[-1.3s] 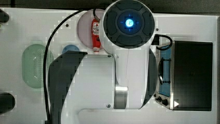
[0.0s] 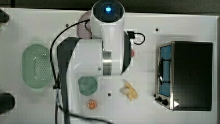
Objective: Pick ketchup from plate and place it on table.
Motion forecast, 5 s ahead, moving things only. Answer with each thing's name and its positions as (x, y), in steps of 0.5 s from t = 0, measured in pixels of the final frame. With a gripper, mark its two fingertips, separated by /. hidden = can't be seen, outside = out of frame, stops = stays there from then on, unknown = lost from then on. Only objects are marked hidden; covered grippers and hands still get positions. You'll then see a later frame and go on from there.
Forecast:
red ketchup bottle: hidden hidden hidden hidden hidden hidden (97, 34) hidden (118, 61) (117, 71) hidden
gripper: (114, 61)/(98, 50) (111, 49)/(95, 43) (107, 45)/(93, 42) (105, 42)/(91, 40) (105, 36)/(91, 36) (103, 34)/(93, 34) (105, 34)/(94, 33) (111, 29)/(99, 26) (126, 47)/(113, 43) (124, 70)/(114, 66) (121, 78)/(112, 75)

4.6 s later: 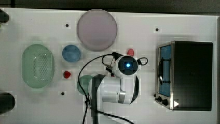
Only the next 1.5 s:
gripper: (123, 74)/(113, 71) (122, 78)/(111, 74) (123, 78)/(109, 73) (127, 62)/(112, 50)

